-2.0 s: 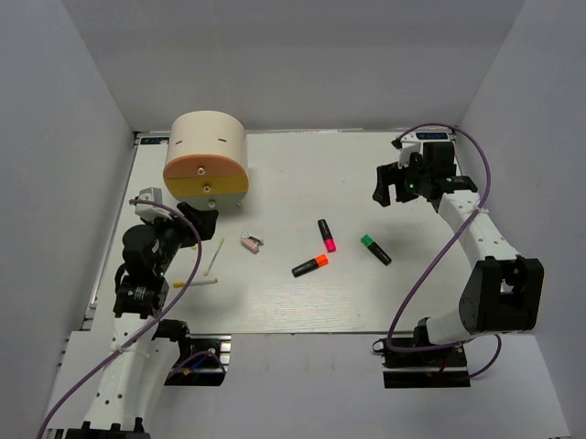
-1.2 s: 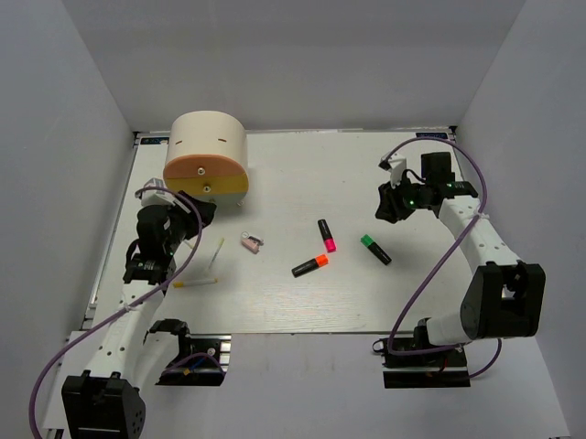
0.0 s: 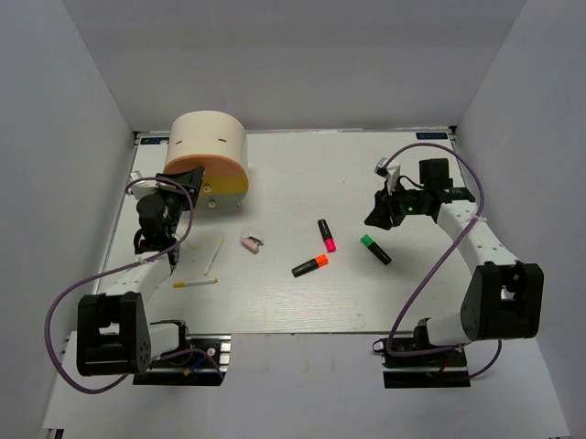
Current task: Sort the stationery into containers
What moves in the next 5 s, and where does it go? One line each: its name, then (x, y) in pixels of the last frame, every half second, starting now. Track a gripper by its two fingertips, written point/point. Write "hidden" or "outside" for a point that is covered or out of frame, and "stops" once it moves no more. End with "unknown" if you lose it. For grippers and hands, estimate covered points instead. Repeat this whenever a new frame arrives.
orange drawer: (205, 163) (205, 163) (205, 163) (204, 169) (204, 176) stops
robot's left gripper: (200, 178)/(202, 168) (201, 176)/(203, 167) (202, 172)/(202, 168) (201, 182)/(202, 178) (202, 199)/(204, 185) (199, 206)/(207, 193) (190, 243)/(195, 234) (187, 255)/(193, 244) (183, 246)/(190, 235) (184, 244)/(189, 236) (186, 247)/(187, 245)
robot's right gripper: (365, 221)/(370, 215) (365, 221)/(370, 215) (365, 222)/(370, 216) (365, 222)/(370, 216) (364, 224)/(371, 214) (363, 228)/(370, 218) (363, 229)/(370, 219) (364, 235)/(371, 225) stops

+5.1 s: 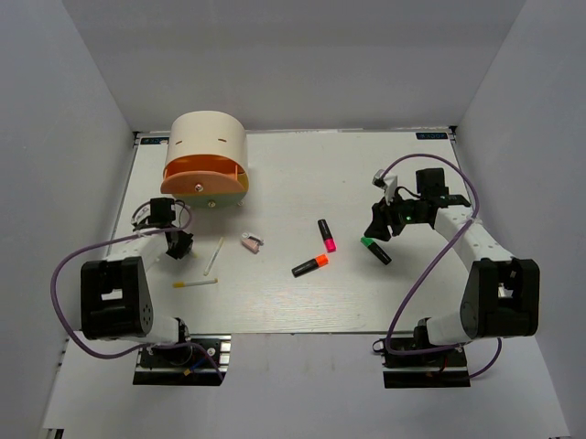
white pen with pale yellow cap: (214, 256) (214, 256) (214, 256) (203, 251) (182, 237) (167, 229) hidden hidden (157, 221) stops
white pen with bright yellow cap: (181, 241) (188, 249) (186, 228) (220, 250) (234, 253) stops
robot's left gripper: (187, 250)/(188, 248) (191, 251)/(192, 250) (190, 234)/(191, 233) (185, 211)/(185, 211) (195, 255)/(199, 246) (191, 259)/(200, 247) (162, 246)/(166, 228) (153, 234)/(154, 212) (151, 228)/(147, 204) (158, 228)/(152, 206) (162, 226)/(153, 205)

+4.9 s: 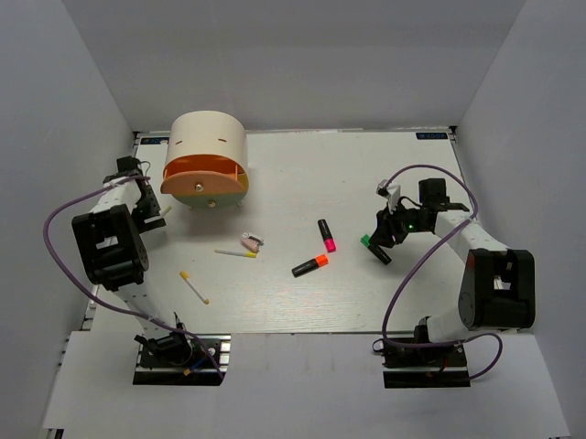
robot's left gripper: (161, 225)/(153, 205) (164, 225)/(153, 206) (166, 225)/(155, 207) (165, 221)/(154, 204) (166, 231)/(157, 216) (167, 231)/(157, 217) (167, 229)/(156, 213) (168, 227)/(157, 211) (166, 229)/(155, 213) stops

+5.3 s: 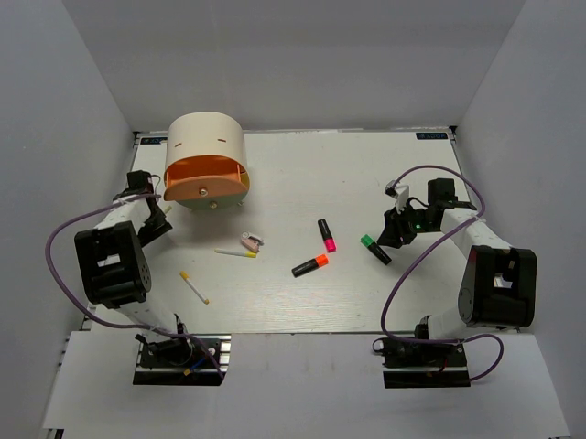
robot's left gripper: (162, 228)/(151, 213) (159, 227)/(147, 212) (151, 223)/(141, 206) (148, 216)/(157, 200) (135, 218)/(156, 215) (150, 223)/(170, 229) (153, 212)/(173, 220) (148, 202)/(170, 210) (145, 216)/(167, 213) (137, 233)/(148, 212) (159, 237)/(151, 219)

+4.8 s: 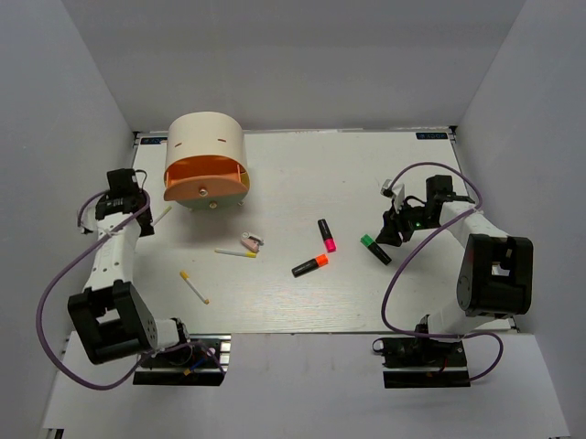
white pen with pale yellow cap: (157, 221) (157, 221) (157, 221) (157, 221) (157, 221) (156, 223) (156, 229) (154, 233) (152, 235) (151, 211) (150, 168)
robot's left gripper: (146, 226)/(142, 206) (158, 229)/(146, 211) (151, 220)/(139, 204) (155, 220)/(143, 205) (159, 227)/(148, 214) (158, 224)/(152, 218) (158, 228)/(157, 227) (149, 231)/(148, 229) (148, 239)/(148, 237) (149, 213)/(148, 210) (148, 168)/(148, 165)

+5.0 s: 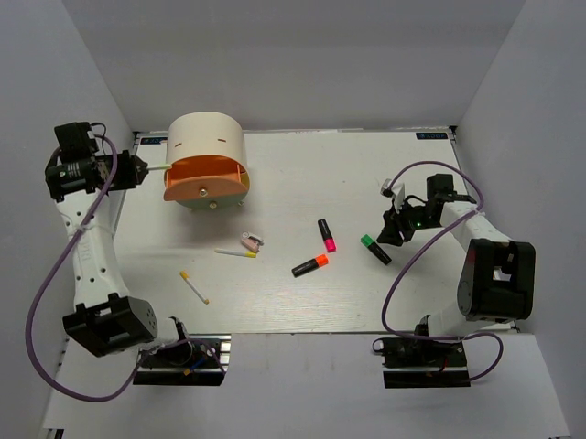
white pen with pale yellow cap: (148, 168) (181, 157) (198, 160) (204, 166) hidden hidden hidden hidden hidden hidden hidden
robot's left gripper: (146, 169)/(146, 166) (179, 157)/(179, 154) (199, 160)/(199, 157) (202, 170)/(203, 164) (202, 171)/(203, 155) (183, 154)/(201, 136) (175, 225)/(200, 214) (161, 251)/(188, 237) (161, 265)/(186, 251) (167, 278)/(191, 262) (178, 285)/(199, 265)
robot's right gripper: (378, 240)/(383, 232) (378, 242)/(383, 233) (377, 245)/(382, 237) (377, 245)/(382, 237) (377, 245)/(382, 237) (349, 231)/(354, 208) (274, 252)/(271, 231) (239, 253)/(238, 245) (235, 258)/(234, 249) (233, 256)/(233, 248) (248, 267)/(248, 266)

